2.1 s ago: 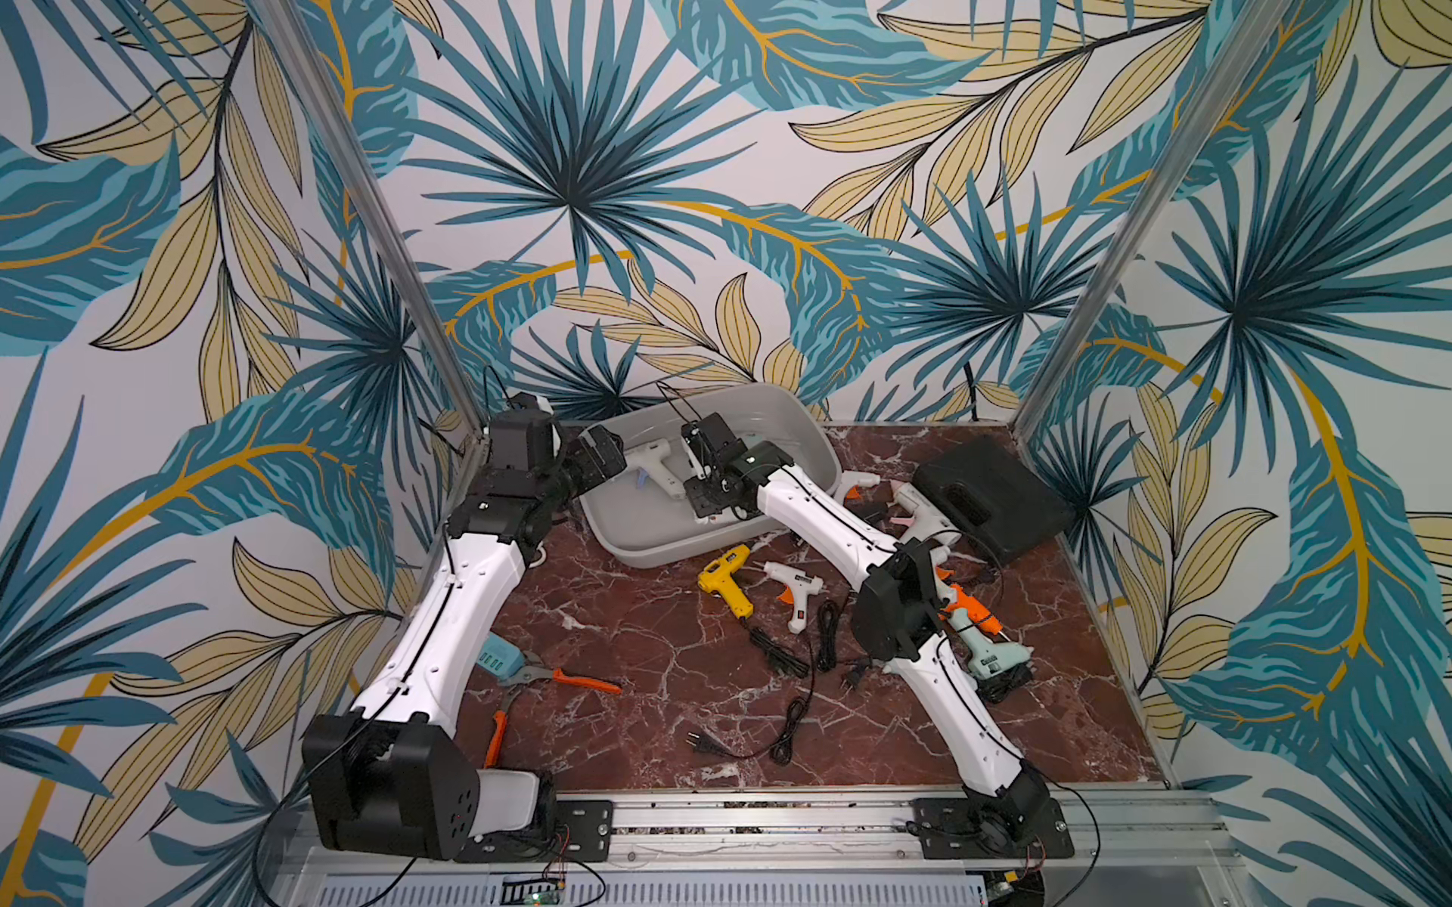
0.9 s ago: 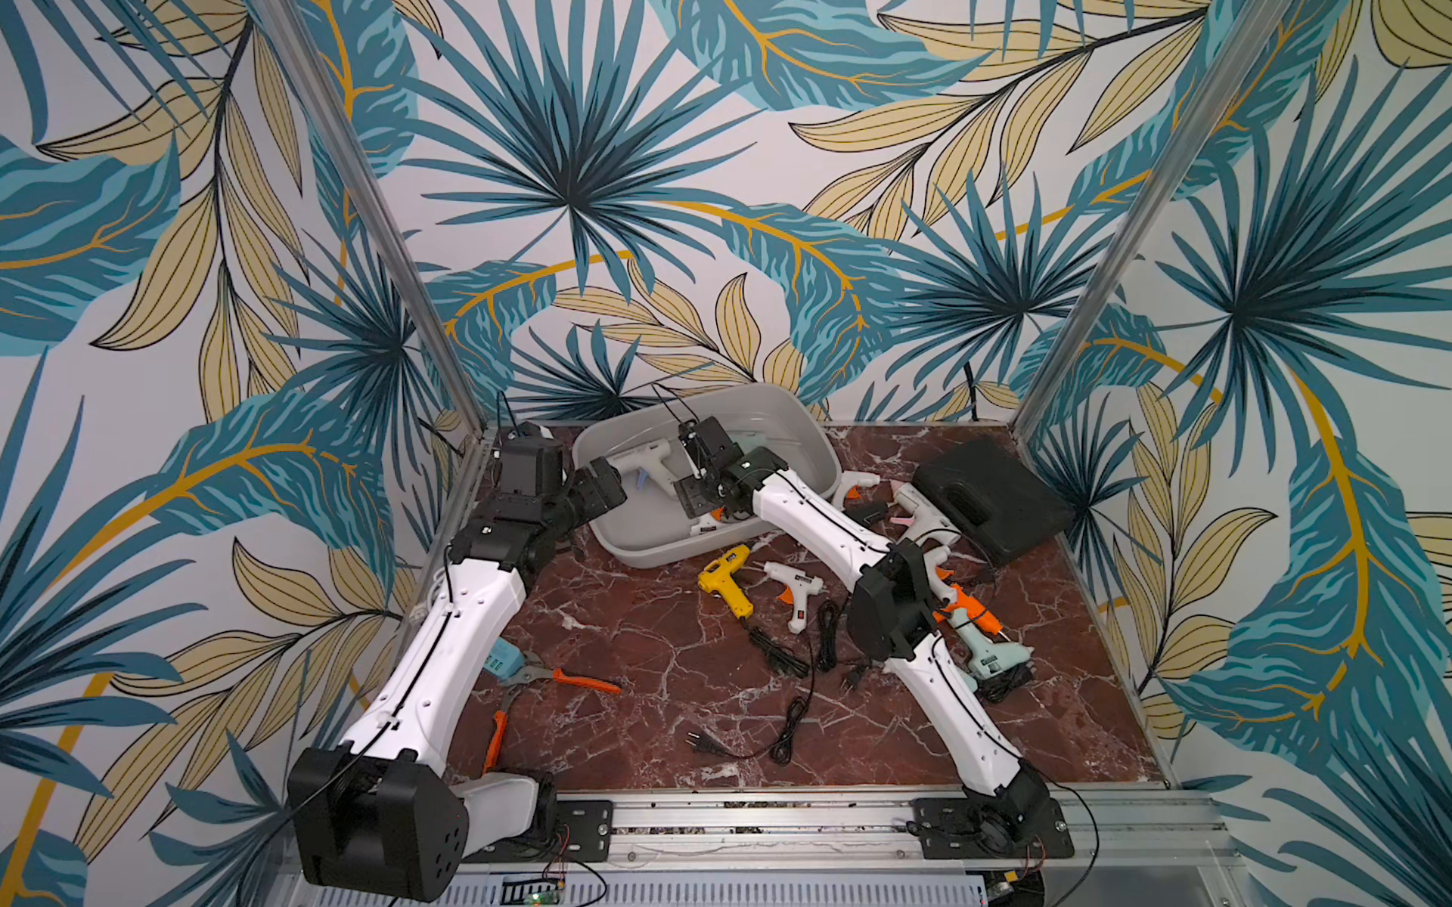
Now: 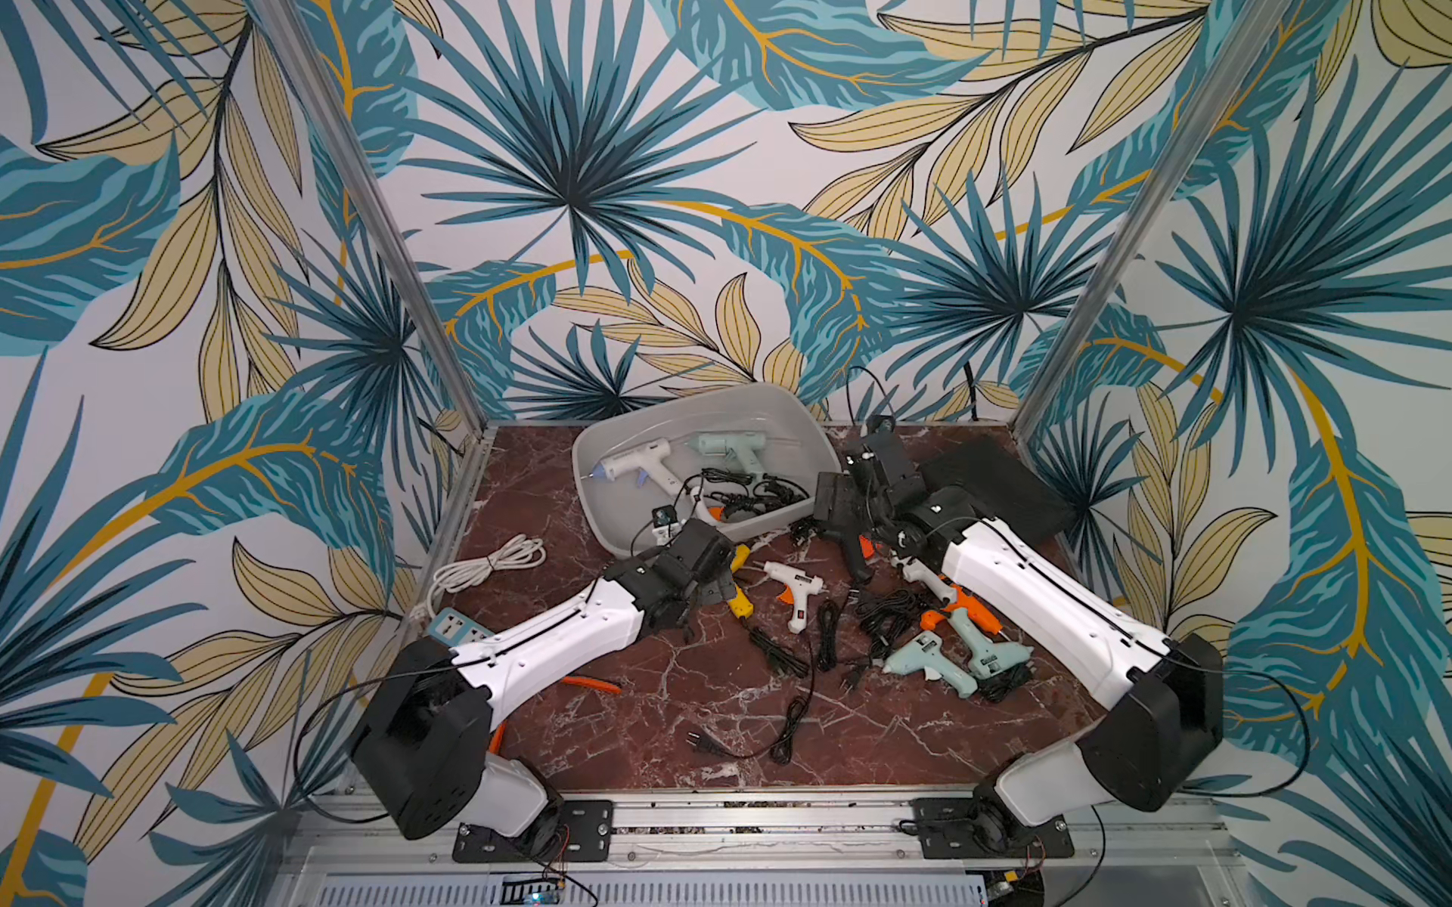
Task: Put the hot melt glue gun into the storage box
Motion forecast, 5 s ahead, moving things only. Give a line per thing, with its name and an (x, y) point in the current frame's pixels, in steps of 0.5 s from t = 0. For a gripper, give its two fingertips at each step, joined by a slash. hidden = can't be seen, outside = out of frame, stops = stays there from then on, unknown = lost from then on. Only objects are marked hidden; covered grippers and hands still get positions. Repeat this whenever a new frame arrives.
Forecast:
yellow glue gun: (726, 580) hidden hidden hidden hidden hidden hidden hidden (749, 556) (723, 467) hidden
robot's left gripper: (664, 588)/(721, 574) (709, 600)/(755, 596) (720, 603)/(762, 601) (716, 608)/(746, 606) (703, 612)/(734, 611) (705, 607)/(725, 607) (703, 607)/(723, 607) (706, 616)/(726, 620) (713, 595)/(734, 599) (718, 507)/(740, 510) (642, 458)/(663, 455)
robot's right gripper: (823, 488)/(884, 493) (857, 487)/(919, 502) (855, 488)/(916, 503) (850, 490)/(911, 505) (846, 492)/(906, 507) (842, 493)/(901, 508) (842, 493)/(901, 509) (843, 496)/(901, 512) (844, 498)/(902, 514) (873, 485)/(935, 505) (870, 490)/(931, 510)

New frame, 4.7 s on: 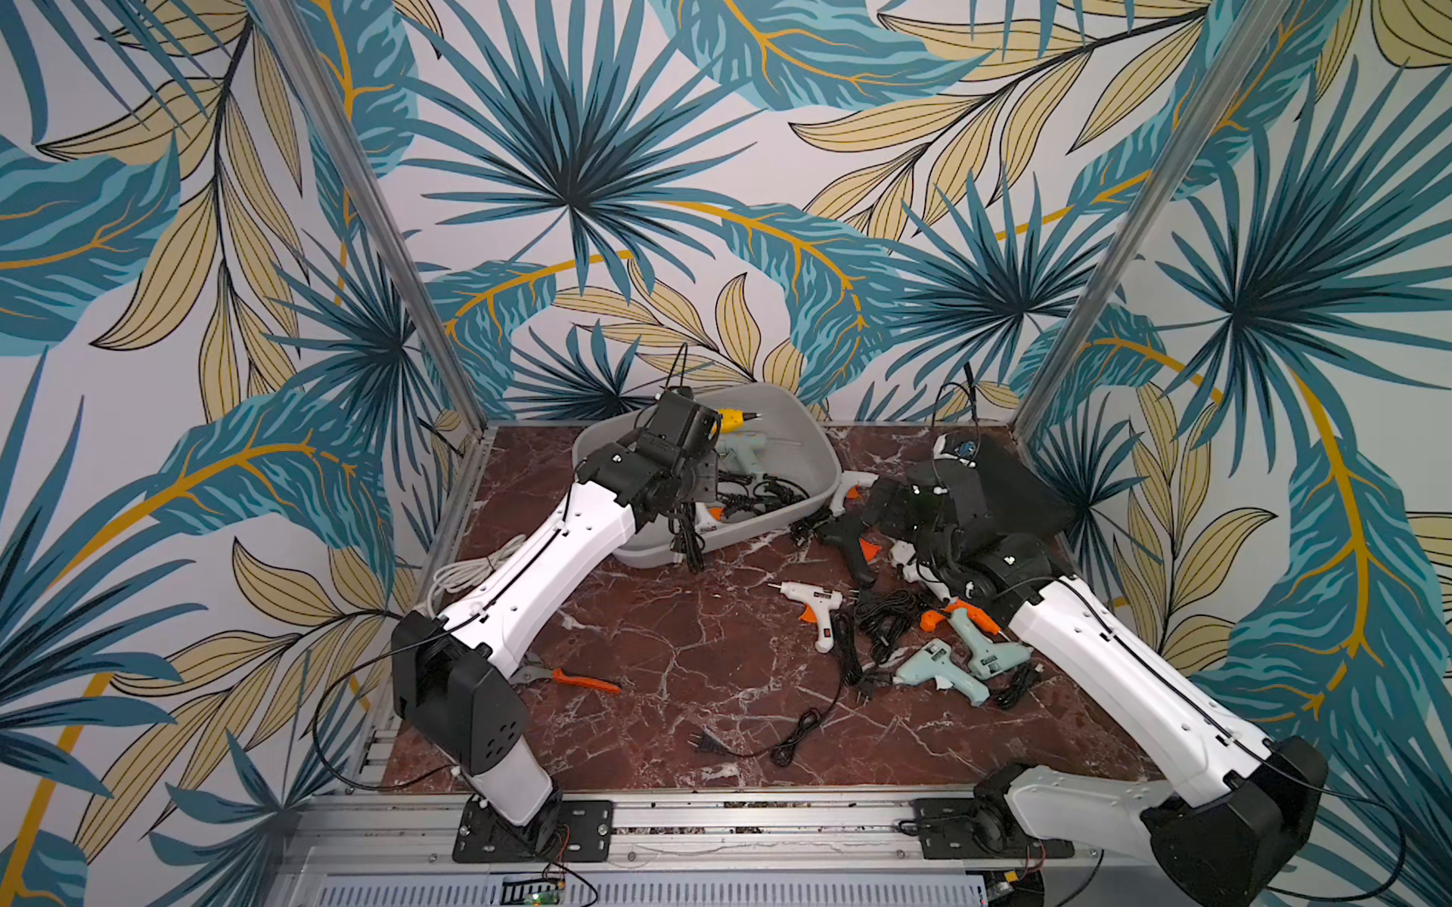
yellow glue gun: (712, 429) hidden hidden hidden hidden hidden (622, 499) stops
robot's left gripper: (683, 473)/(706, 474) (631, 465)/(651, 460) (627, 484)/(644, 476) (629, 492)/(645, 483) (631, 529)/(646, 519) (628, 522)/(663, 499) (654, 497)/(709, 475) (751, 568)/(808, 571) (805, 603)/(840, 614) (806, 620)/(839, 633) (786, 630)/(812, 643)
robot's right gripper: (876, 485)/(937, 506) (864, 496)/(924, 514) (848, 507)/(907, 523) (842, 511)/(900, 527) (841, 511)/(898, 527) (842, 520)/(900, 534) (847, 554)/(901, 565) (887, 555)/(946, 575) (918, 553)/(976, 580) stops

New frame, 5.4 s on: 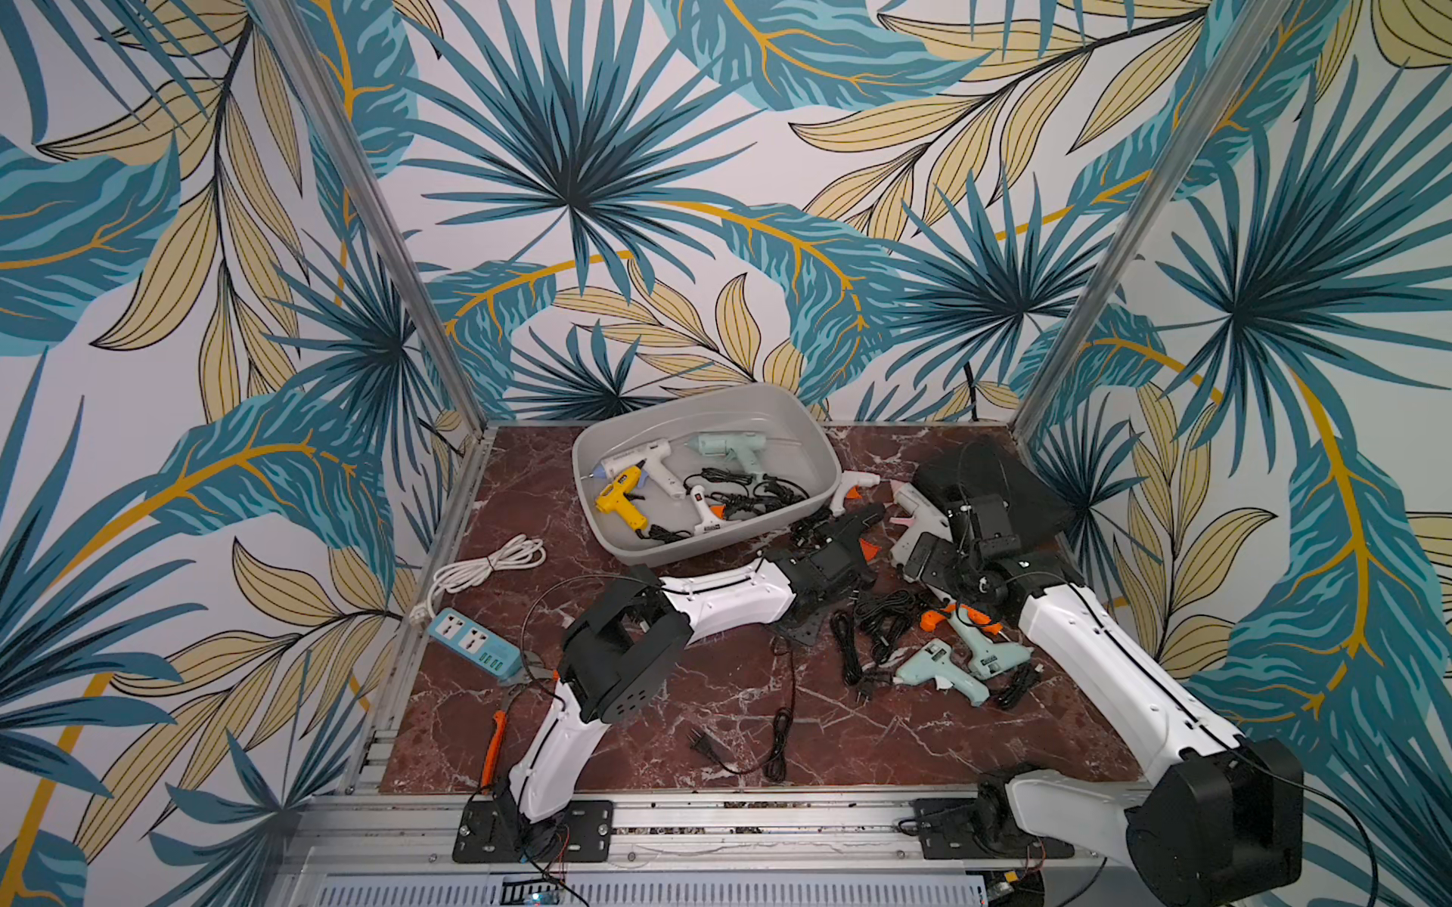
small white glue gun with orange trigger: hidden hidden (835, 522) (817, 445) (753, 320) (664, 274) (674, 348) (688, 414) (700, 443) (697, 456) hidden
robot's left gripper: (777, 621)/(797, 630) (783, 614)/(795, 621) (792, 594)/(804, 602) (795, 479)/(809, 487) (736, 357)/(754, 364) (643, 298)/(661, 301) (662, 376)/(677, 380) (674, 436)/(685, 441) (689, 462)/(699, 468) (686, 480)/(705, 490) (667, 465)/(712, 483)
robot's right gripper: (917, 559)/(974, 587) (917, 558)/(974, 587) (922, 552)/(979, 582) (942, 544)/(1000, 577) (942, 548)/(1001, 581) (939, 545)/(996, 578) (935, 545)/(992, 579) (931, 545)/(987, 579) (931, 546)/(986, 579) (927, 561)/(982, 593) (931, 577)/(986, 607)

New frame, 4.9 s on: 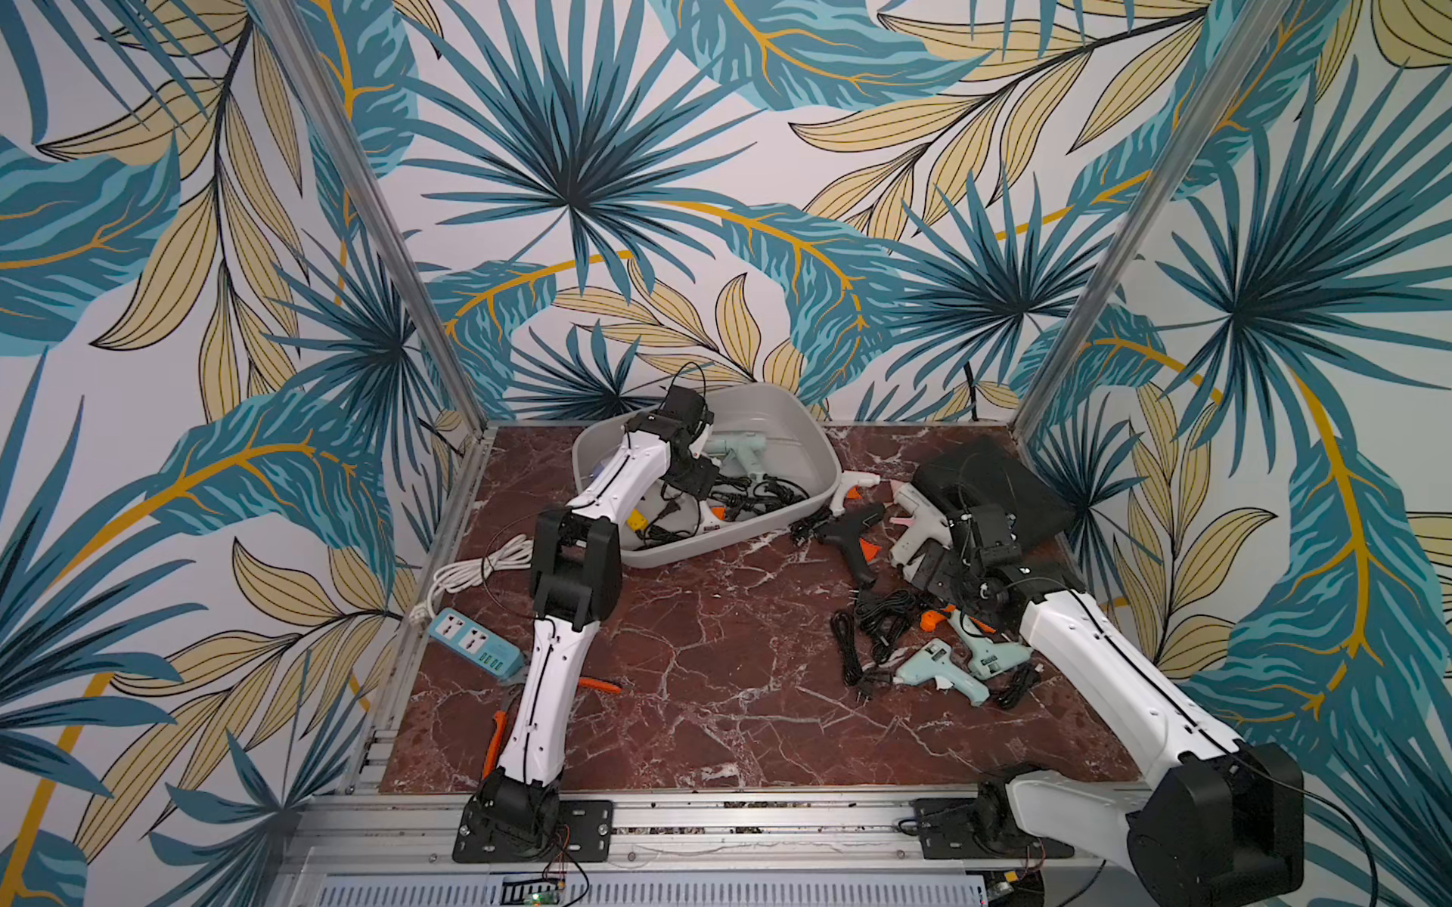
mint green glue gun: (939, 669) (939, 669) (937, 666) (922, 648) (897, 631) (892, 630) (890, 629) (903, 613) (909, 558) (868, 453) (801, 390)
robot's left gripper: (672, 474)/(709, 489) (639, 426)/(696, 439) (742, 528)/(793, 560) (788, 570)/(834, 610) (791, 572)/(836, 612) (787, 566)/(834, 605) (770, 541)/(821, 571) (762, 540)/(814, 567) (719, 523)/(779, 533) (673, 519)/(734, 517) (660, 529)/(721, 524)
robot's right gripper: (927, 572)/(983, 602) (933, 620)/(983, 657) (948, 643)/(996, 689) (928, 632)/(964, 674) (888, 637)/(924, 675) (878, 655)/(923, 685) (892, 664)/(929, 678) (892, 660)/(910, 666) (903, 610)/(921, 616) (856, 498)/(873, 502) (792, 421)/(808, 421)

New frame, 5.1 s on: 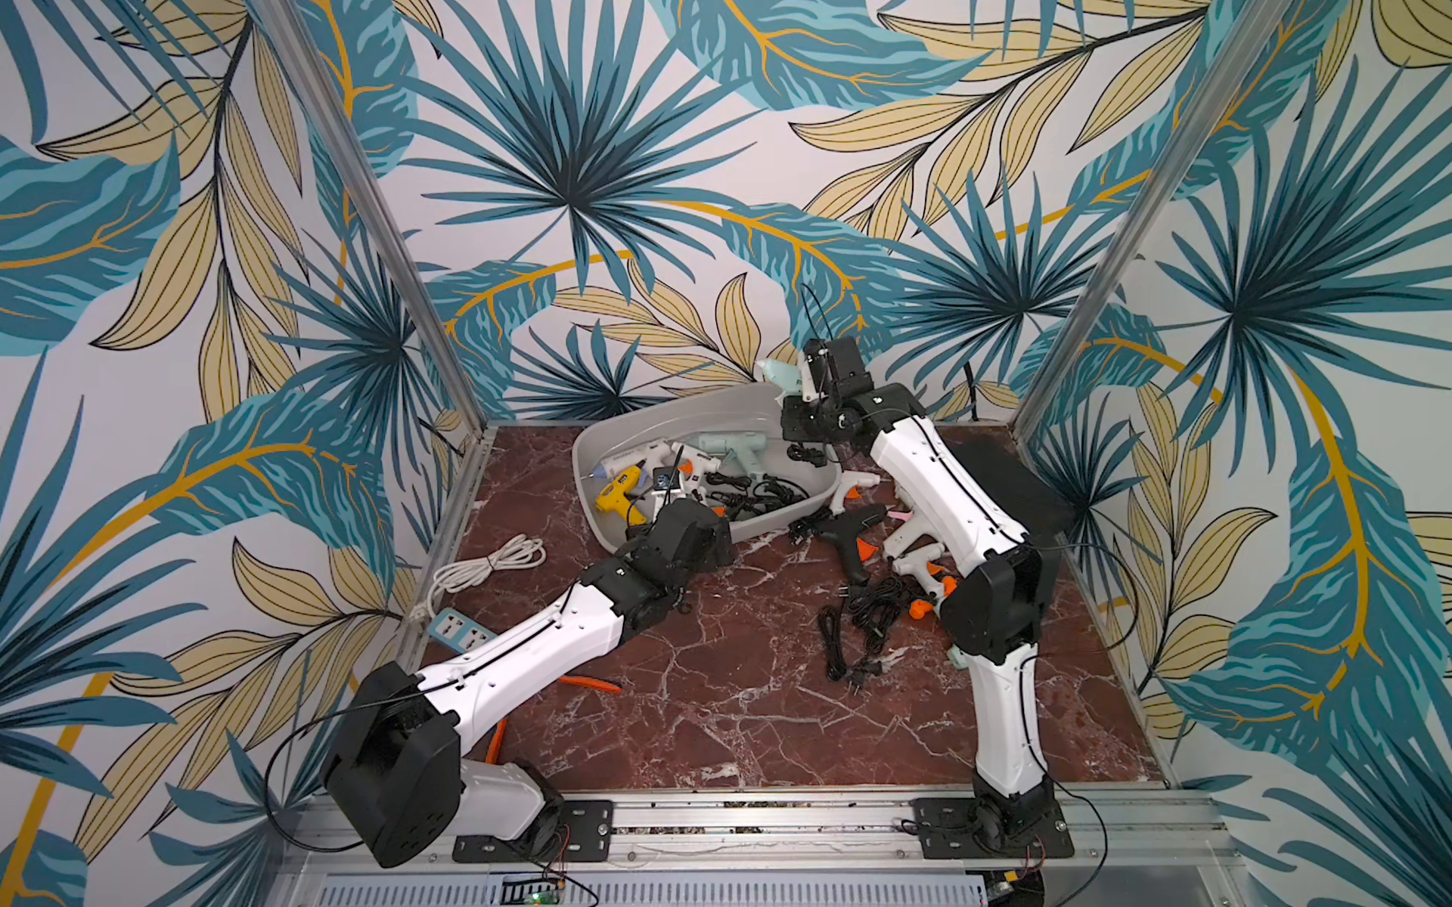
mint green glue gun: (787, 381) (767, 417) (758, 440) (758, 451) stops
robot's left gripper: (659, 529)/(719, 524) (646, 527)/(707, 520) (640, 529)/(701, 520) (637, 531)/(698, 522) (638, 531)/(699, 522) (639, 530)/(700, 522) (668, 518)/(727, 517) (760, 525)/(817, 542) (764, 530)/(820, 548) (753, 522)/(810, 538) (738, 516)/(795, 528)
robot's right gripper: (784, 420)/(800, 421) (767, 451)/(782, 451) (763, 471)/(777, 471) (751, 479)/(778, 478) (747, 479)/(782, 478) (762, 426)/(804, 427) (823, 455)/(876, 460) (928, 557)/(980, 577) (942, 615)/(982, 631) (934, 620)/(970, 628) (934, 619)/(962, 623)

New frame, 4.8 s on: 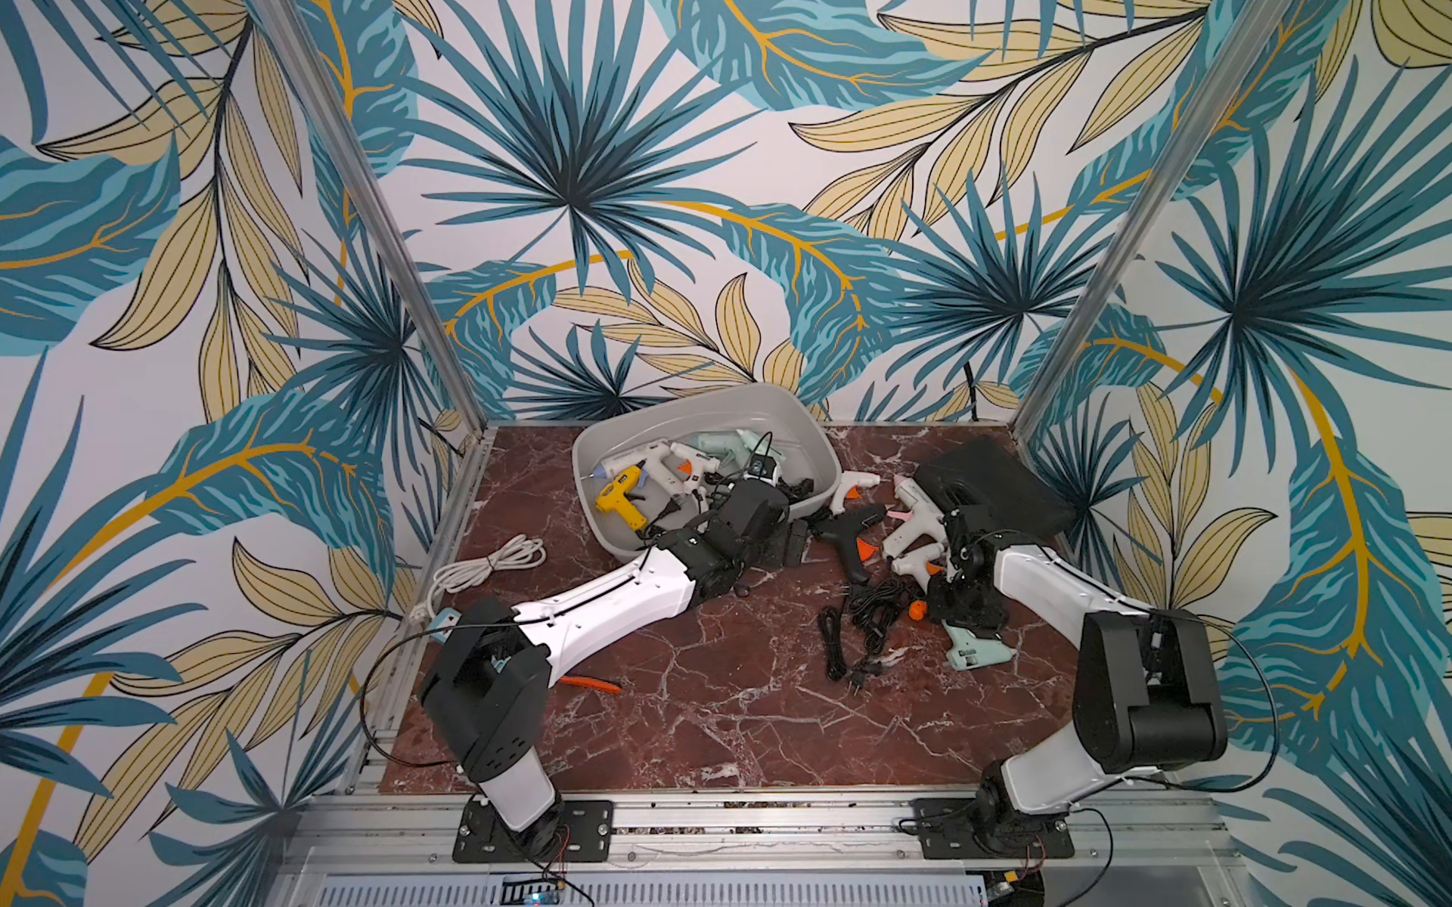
mint green glue gun: (971, 642) (958, 653) (968, 651) (963, 614) (934, 568) (886, 549) (843, 540) (819, 531) (812, 527) (780, 469) (716, 425)
orange glue gun: (955, 603) (956, 604) (964, 624) (951, 620) (935, 621) stops
robot's left gripper: (741, 516)/(799, 530) (732, 518)/(790, 529) (738, 524)/(796, 534) (745, 520)/(802, 532) (741, 518)/(797, 530) (755, 517)/(804, 529) (796, 545)/(832, 565) (789, 537)/(820, 549) (794, 536)/(807, 540) (781, 492)/(792, 493) (689, 416)/(699, 413)
robot's right gripper: (933, 620)/(965, 625) (936, 619)/(954, 622) (950, 608)/(969, 613) (951, 572)/(970, 578) (929, 510)/(947, 513) (868, 516)/(886, 518) (811, 490)/(830, 491) (796, 491)/(814, 492) (792, 488)/(809, 488) (803, 448)/(859, 449) (858, 444)/(924, 449)

